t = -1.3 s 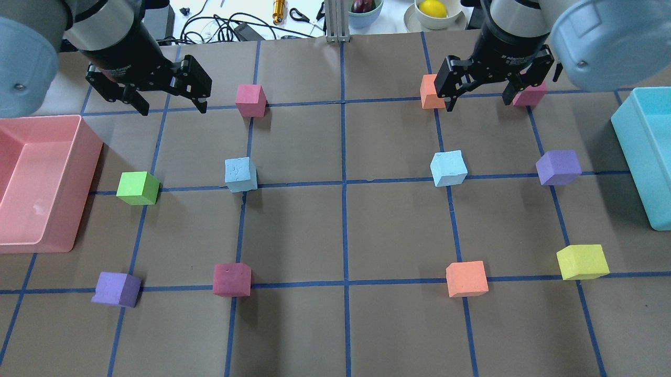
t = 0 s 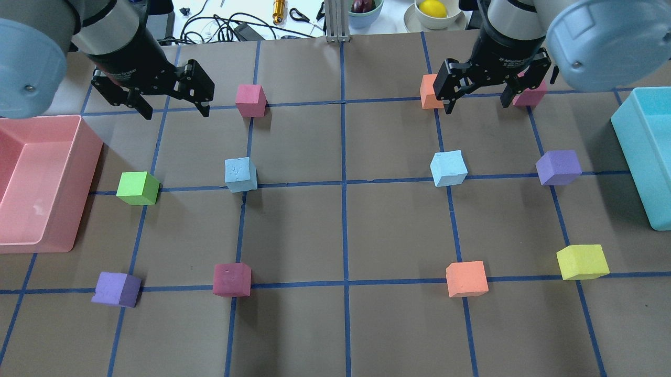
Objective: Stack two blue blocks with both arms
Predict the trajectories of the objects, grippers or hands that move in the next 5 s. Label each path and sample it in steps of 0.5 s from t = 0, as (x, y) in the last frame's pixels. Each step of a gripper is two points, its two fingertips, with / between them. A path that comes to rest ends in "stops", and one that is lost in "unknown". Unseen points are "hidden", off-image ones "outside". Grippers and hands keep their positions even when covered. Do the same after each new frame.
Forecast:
light blue block: (241, 175) (241, 175) (241, 175) (241, 175) (241, 175) (242, 175) (242, 173) (242, 163) (251, 150) (286, 156) (325, 167)
light blue block: (449, 169) (449, 169) (449, 169) (449, 169) (447, 168) (422, 164) (371, 169) (341, 185) stops
robot's left gripper: (154, 116)/(206, 113) (177, 127)/(223, 124) (210, 149)/(249, 146) (219, 169)/(256, 167) (223, 168)/(258, 166) (225, 173)/(259, 171) (233, 174)/(253, 173) (231, 163)/(250, 162) (239, 148)/(258, 147) (275, 154)/(296, 153) (322, 164)/(343, 161)
robot's right gripper: (449, 109)/(501, 103) (447, 108)/(498, 102) (432, 133)/(472, 125) (431, 163)/(464, 152) (435, 171)/(459, 163) (407, 158)/(428, 155) (346, 172)/(368, 172) (331, 184)/(354, 183) (329, 152)/(367, 151) (397, 111)/(443, 108) (452, 113)/(505, 106)

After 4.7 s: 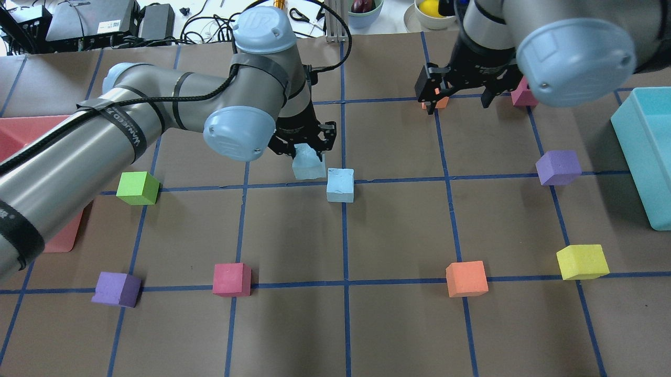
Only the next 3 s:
light blue block: (308, 162) (338, 170) stops
robot's left gripper: (297, 160)/(318, 158) (330, 167)/(351, 165) (331, 173)/(352, 171) (327, 175)/(358, 172) (310, 147)/(352, 144) (206, 95)/(254, 93) (146, 104)/(198, 100)
robot's right gripper: (430, 109)/(480, 104) (458, 115)/(512, 106) (453, 92)/(507, 86) (449, 90)/(503, 85) stops

